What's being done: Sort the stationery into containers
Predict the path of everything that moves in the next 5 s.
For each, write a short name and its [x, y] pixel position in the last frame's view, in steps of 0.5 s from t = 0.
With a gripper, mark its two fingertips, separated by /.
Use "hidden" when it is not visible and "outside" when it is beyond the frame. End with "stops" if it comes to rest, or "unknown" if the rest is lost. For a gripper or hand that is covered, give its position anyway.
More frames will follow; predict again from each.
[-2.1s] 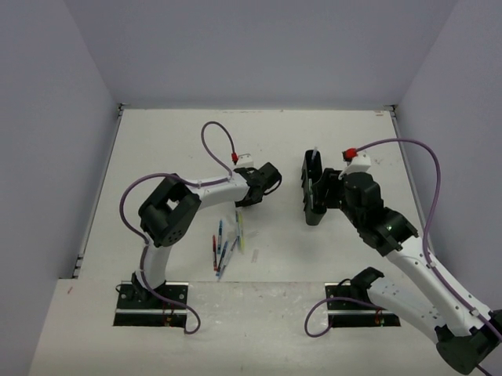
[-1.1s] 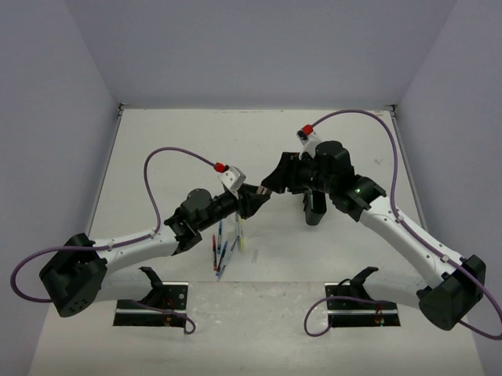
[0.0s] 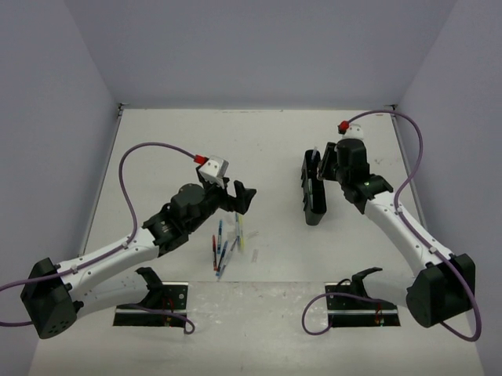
pink eraser: [320, 172] [318, 174] [317, 177] [315, 185] stops
robot's left gripper: [230, 179]/[255, 189] [233, 184]/[256, 196] [232, 185]/[256, 197] [226, 189]/[251, 196] [185, 190]/[216, 186] [172, 200]/[203, 200] [177, 200]/[208, 202] stops
robot's right gripper: [321, 164]/[328, 165] [316, 169]/[323, 169] [315, 172]/[322, 172] [314, 166]/[328, 166] [256, 205]/[282, 202] [241, 224]/[248, 223] [239, 230]/[244, 228] [239, 230]/[242, 229] [239, 230]/[242, 230] [242, 231]/[244, 230] [244, 232]/[247, 232]

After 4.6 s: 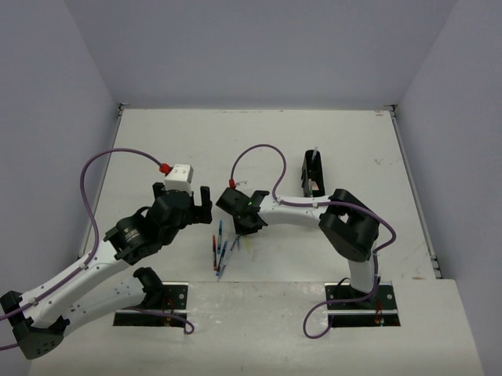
yellow highlighter: [246, 232] [247, 232] [255, 214] [275, 183] [283, 194] [281, 195] [281, 197] [278, 201] [269, 209] [255, 212] [252, 208]
clear pen cap: [230, 236] [230, 236] [230, 236] [230, 236] [230, 236] [230, 236] [230, 236] hidden hidden [241, 167] [243, 169]
robot's left gripper: [180, 199]/[210, 202] [180, 199]/[210, 202] [182, 201]/[211, 203] [211, 214]/[228, 213] [224, 222]/[228, 221] [225, 229]/[228, 228] [225, 234]/[227, 233] [227, 233]/[227, 233] [233, 209]/[233, 209] [237, 160]/[237, 160] [242, 162]/[242, 162]
robot's right gripper: [244, 232]/[246, 232] [245, 233]/[247, 232] [246, 229]/[247, 229] [277, 176]/[278, 176] [283, 191]/[284, 191] [281, 194]/[282, 193] [281, 195]/[283, 195] [281, 195]/[282, 195] [271, 207]/[272, 207] [253, 213]/[253, 212] [249, 208]/[249, 207]

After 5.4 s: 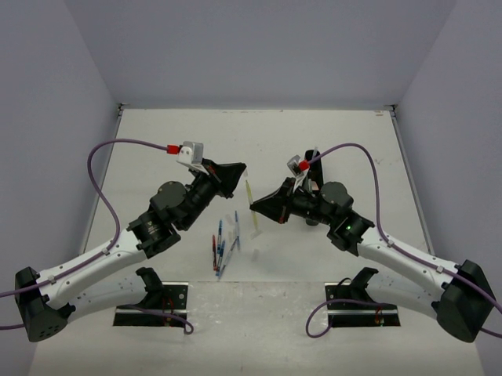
yellow highlighter: [252, 206] [253, 203] [254, 199] [253, 192] [250, 184] [251, 189] [251, 189] [252, 190] [251, 189] [248, 184] [240, 179]
robot's left gripper: [244, 163]/[244, 163] [248, 168]/[248, 168] [250, 169]/[250, 169] [247, 164]/[250, 165] [252, 173]/[252, 173] [254, 180]/[254, 180] [243, 167]/[262, 184] [249, 160]/[255, 165] [254, 163]/[255, 164] [252, 159]/[253, 160] [240, 151]/[241, 152]
robot's right gripper: [251, 205]/[251, 205] [253, 204]/[254, 203] [254, 200]/[254, 199] [251, 191]/[252, 190] [250, 186]/[250, 185] [239, 202]/[241, 197] [240, 203]/[240, 202] [241, 207]/[241, 206] [241, 206]/[241, 205] [240, 199]/[241, 198] [232, 192]/[232, 191]

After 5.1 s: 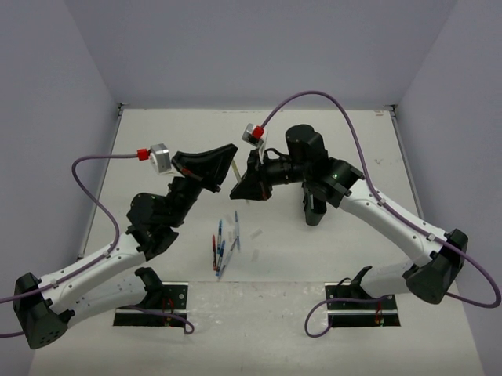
yellow highlighter: [239, 178] [253, 167] [292, 158] [320, 173] [320, 185] [315, 191] hidden hidden [313, 193] stops
clear pen cap: hidden hidden [297, 141] [326, 159] [325, 173] [317, 182] hidden hidden [311, 183] stops
robot's left gripper: [239, 150]/[240, 151] [245, 147]/[268, 162] [210, 142]/[241, 142] [203, 170]/[233, 174] [201, 176]/[231, 181] [200, 177]/[230, 182] [196, 181]/[227, 183] [179, 187]/[210, 183] [177, 200]/[207, 201] [179, 200]/[209, 202] [182, 200]/[211, 203]
robot's right gripper: [231, 192]/[231, 191] [234, 183]/[234, 182] [289, 162]/[291, 162] [317, 185]/[318, 185] [319, 191]/[320, 191] [317, 192]/[323, 193] [302, 189]/[316, 189] [245, 207]/[268, 204] [235, 224]/[242, 223] [240, 229]/[244, 228] [239, 230]/[243, 229]

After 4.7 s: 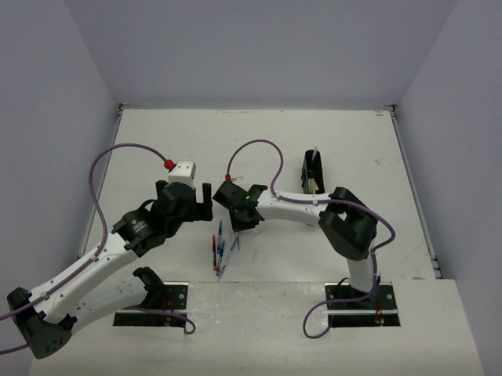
blue highlighter: [238, 231] [232, 231] [228, 231] [228, 231] [228, 231] [231, 231] [237, 230] [243, 227] [264, 187] [272, 187] [277, 192]
robot's left gripper: [181, 200]/[210, 203] [181, 200]/[211, 204] [182, 201]/[212, 204] [183, 201]/[212, 204] [183, 201]/[212, 205] [183, 202]/[212, 206] [181, 202]/[210, 206] [180, 206]/[209, 205] [192, 210]/[219, 203] [212, 224]/[236, 216] [220, 228]/[225, 226]
robot's right gripper: [239, 229]/[243, 228] [239, 231]/[242, 230] [236, 231]/[242, 230] [227, 226]/[233, 225] [227, 227]/[233, 226] [230, 230]/[235, 229] [237, 229]/[241, 228] [241, 227]/[242, 226] [260, 183]/[261, 182] [272, 192]/[273, 192] [276, 190]/[277, 190]

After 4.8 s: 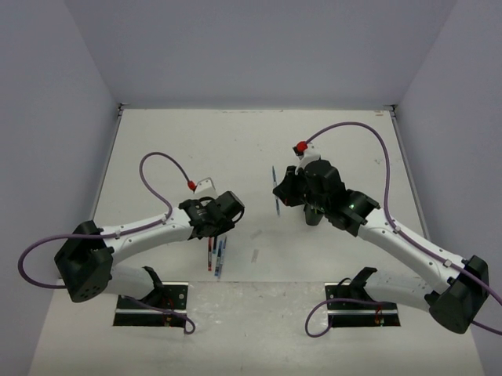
blue highlighter: [276, 191] [278, 192] [280, 194] [281, 195] [282, 195] [281, 196] [280, 197] [280, 198] [277, 202] [268, 209] [259, 212]
clear pen cap: hidden hidden hidden [224, 232] [224, 232] [224, 232] [224, 232] [224, 232] [224, 232] hidden [250, 169]
robot's left gripper: [219, 226]/[227, 223] [220, 231]/[222, 230] [221, 227]/[223, 226] [221, 221]/[225, 220] [223, 223]/[226, 223] [224, 224]/[227, 224] [223, 226]/[226, 226] [224, 228]/[226, 228] [228, 223]/[228, 223] [244, 163]/[244, 163] [250, 168]/[250, 168]
robot's right gripper: [276, 190]/[276, 189] [278, 190]/[279, 190] [280, 193]/[281, 193] [281, 193]/[282, 193] [281, 194]/[282, 194] [281, 194]/[282, 194] [280, 196]/[281, 196] [279, 197]/[280, 197] [278, 197]/[279, 197] [265, 211]/[266, 211] [257, 212]/[258, 211]

